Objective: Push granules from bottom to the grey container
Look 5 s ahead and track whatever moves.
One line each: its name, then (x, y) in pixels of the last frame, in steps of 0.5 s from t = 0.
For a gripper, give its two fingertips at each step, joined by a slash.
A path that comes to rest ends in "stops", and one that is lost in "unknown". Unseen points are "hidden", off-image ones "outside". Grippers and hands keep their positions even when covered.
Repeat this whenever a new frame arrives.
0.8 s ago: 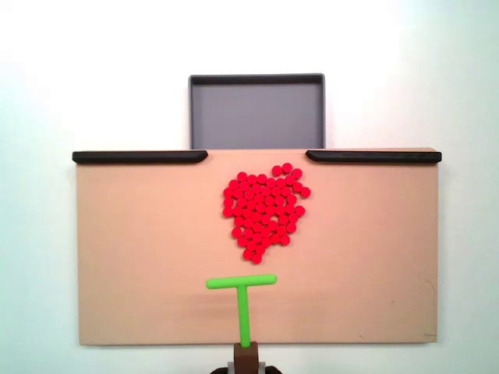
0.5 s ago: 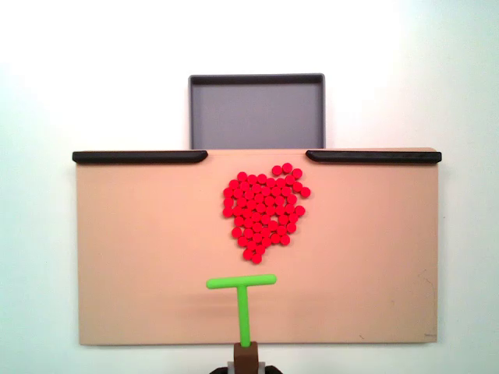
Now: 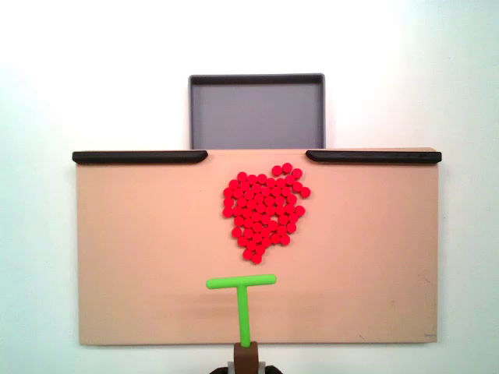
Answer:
green T-shaped pusher with brown handle: (244, 326) (246, 326) (241, 326) (247, 326) (251, 327) (252, 319) (250, 323) (255, 326) (261, 328) (259, 323) (257, 318)
robot gripper: (232, 365)/(261, 364) (233, 364)/(263, 363) (228, 364)/(259, 363) (233, 362)/(263, 362) (238, 362)/(267, 362) (239, 353)/(268, 353) (237, 357)/(266, 356) (242, 360)/(270, 359) (249, 362)/(276, 361) (247, 357)/(274, 357) (245, 353)/(272, 352)

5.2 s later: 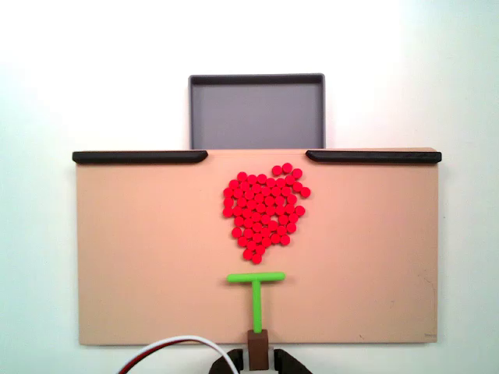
pile of red granules: (264, 209) (264, 209) (264, 208) (263, 208) (262, 205) (261, 202) (260, 200) (260, 197) stops
green T-shaped pusher with brown handle: (257, 316) (256, 311) (255, 306) (255, 300) (255, 290) (255, 279) (255, 270) (254, 266) (253, 267) (252, 294) (237, 330)
robot gripper: (245, 351)/(271, 351) (244, 346)/(270, 345) (244, 341)/(270, 340) (243, 334)/(269, 334) (243, 324)/(269, 323) (243, 313)/(268, 312) (243, 303)/(268, 302) (242, 297)/(268, 297) (242, 300)/(267, 300) (238, 333)/(267, 333) (221, 372)/(253, 372)

